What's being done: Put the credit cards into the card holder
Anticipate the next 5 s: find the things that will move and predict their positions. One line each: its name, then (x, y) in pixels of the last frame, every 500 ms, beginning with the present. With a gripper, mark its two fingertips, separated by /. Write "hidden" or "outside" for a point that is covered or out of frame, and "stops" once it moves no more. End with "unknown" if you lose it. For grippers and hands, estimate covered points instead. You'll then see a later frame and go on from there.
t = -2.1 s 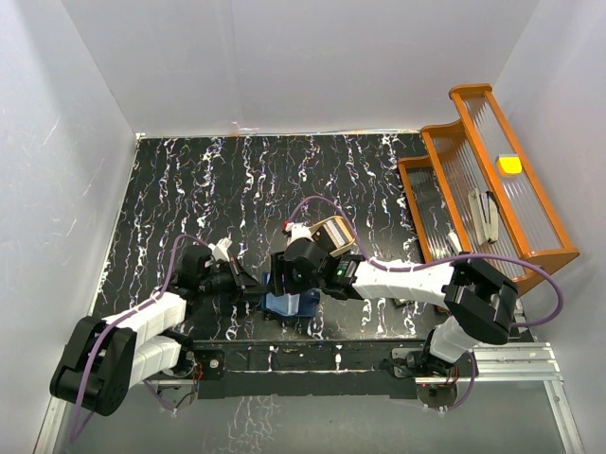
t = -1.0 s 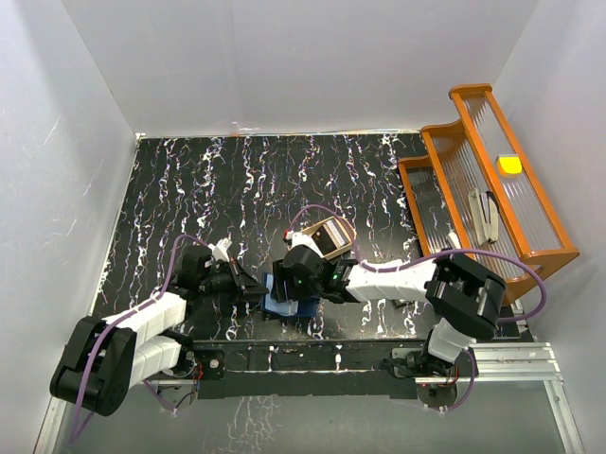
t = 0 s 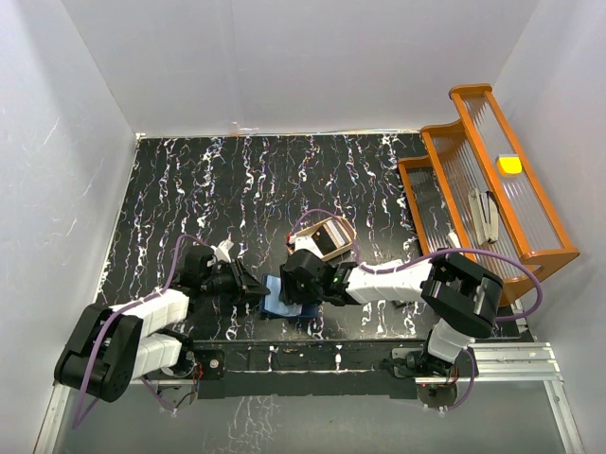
robot's right gripper: (281, 297)/(291, 295) (283, 297)/(293, 295) (283, 297)/(293, 295) (299, 283)/(311, 282) (287, 290)/(297, 288) (290, 295)/(298, 293) (291, 295)/(299, 293) (283, 275)/(294, 271) (314, 228)/(332, 223) (317, 238)/(342, 228) (323, 237)/(347, 227)

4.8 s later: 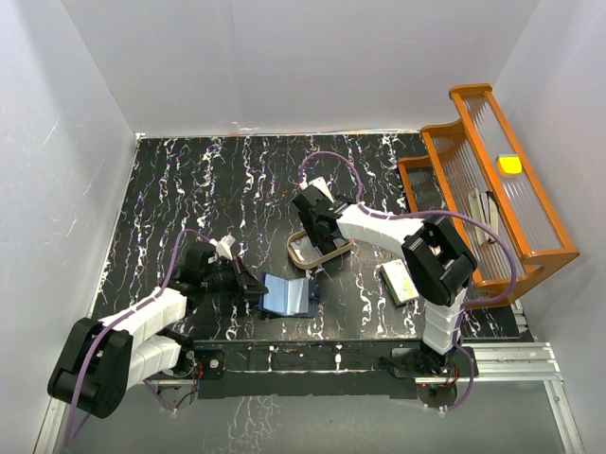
black credit card: (323, 242) (326, 242) (328, 242) (331, 240) (329, 234) (320, 243) (311, 268) (298, 286) (290, 296) stops
robot's right gripper: (324, 237)/(347, 227) (324, 237)/(347, 227) (330, 232)/(344, 227) (334, 228)/(341, 226) (333, 225)/(335, 224) (321, 226)/(323, 225) (308, 258)/(310, 257) (285, 285)/(287, 284) (289, 288)/(290, 288) (291, 287)/(292, 287) (294, 287)/(296, 287)

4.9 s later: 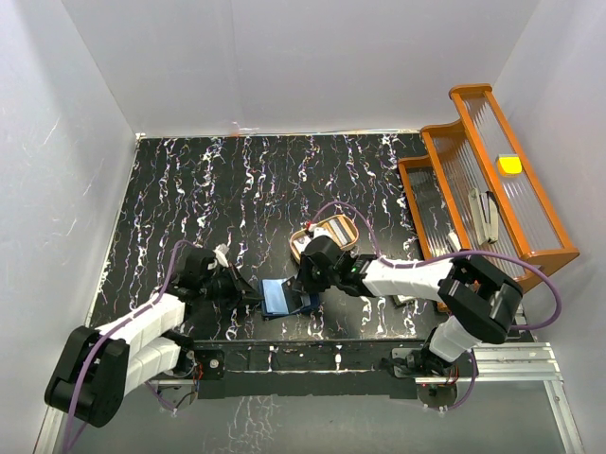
black credit card: (294, 295) (295, 295) (296, 295) (297, 294) (298, 294) (296, 293) (294, 291) (295, 291) (292, 294) (285, 295) (280, 297)
robot's right gripper: (295, 286)/(296, 286) (299, 285)/(300, 285) (295, 286)/(297, 286) (294, 285)/(296, 285) (296, 283)/(298, 283) (296, 285)/(298, 285) (295, 283)/(296, 283) (297, 282)/(302, 282) (298, 286)/(302, 286) (291, 292)/(295, 292) (285, 294)/(290, 294)

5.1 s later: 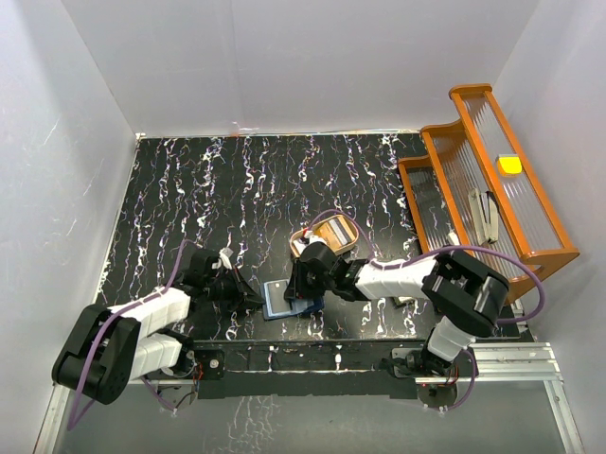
robot's right gripper: (286, 294)/(291, 294) (293, 267)/(303, 264) (306, 236)/(330, 228) (325, 237)/(345, 229) (329, 232)/(337, 229) (332, 231)/(334, 230) (325, 232)/(339, 227) (321, 240)/(350, 227) (320, 239)/(350, 226) (328, 237)/(348, 228) (330, 237)/(353, 227)

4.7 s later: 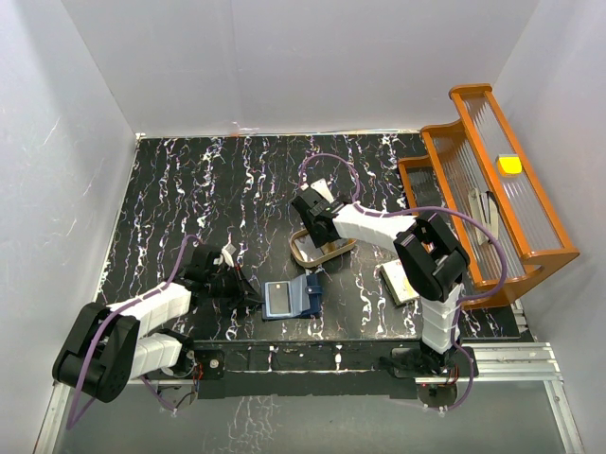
robot's right gripper: (329, 238)/(353, 227) (330, 236)/(353, 226) (333, 233)/(348, 226) (335, 232)/(351, 225) (337, 231)/(347, 226) (340, 227)/(341, 227) (329, 228)/(347, 220) (334, 232)/(345, 227) (340, 229)/(342, 228) (334, 231)/(337, 229) (325, 231)/(329, 229)

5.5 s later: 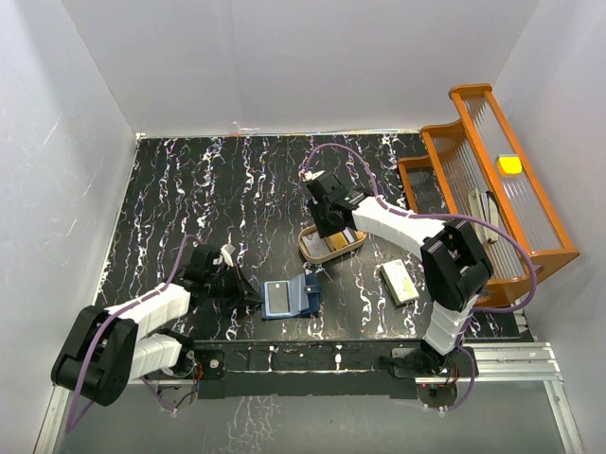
orange credit card: (335, 238) (334, 238) (335, 236) (311, 234) (290, 241) (286, 243) (286, 247) (287, 251) (285, 251) (282, 250) (279, 246)
robot's left gripper: (262, 300)/(263, 300) (259, 302)/(263, 299) (251, 285)/(265, 275) (262, 264)/(274, 253) (273, 252)/(280, 243) (278, 247)/(279, 244) (279, 248)/(279, 247) (278, 254)/(278, 254) (278, 258)/(279, 257) (277, 262)/(279, 258) (272, 261)/(275, 254)
robot's right gripper: (322, 233)/(327, 231) (328, 231)/(330, 231) (331, 225)/(333, 224) (319, 219)/(321, 219) (298, 233)/(299, 233) (291, 236)/(292, 236) (289, 236)/(292, 237) (284, 248)/(289, 250) (285, 250)/(286, 251) (283, 248)/(284, 248) (281, 244)/(282, 244)

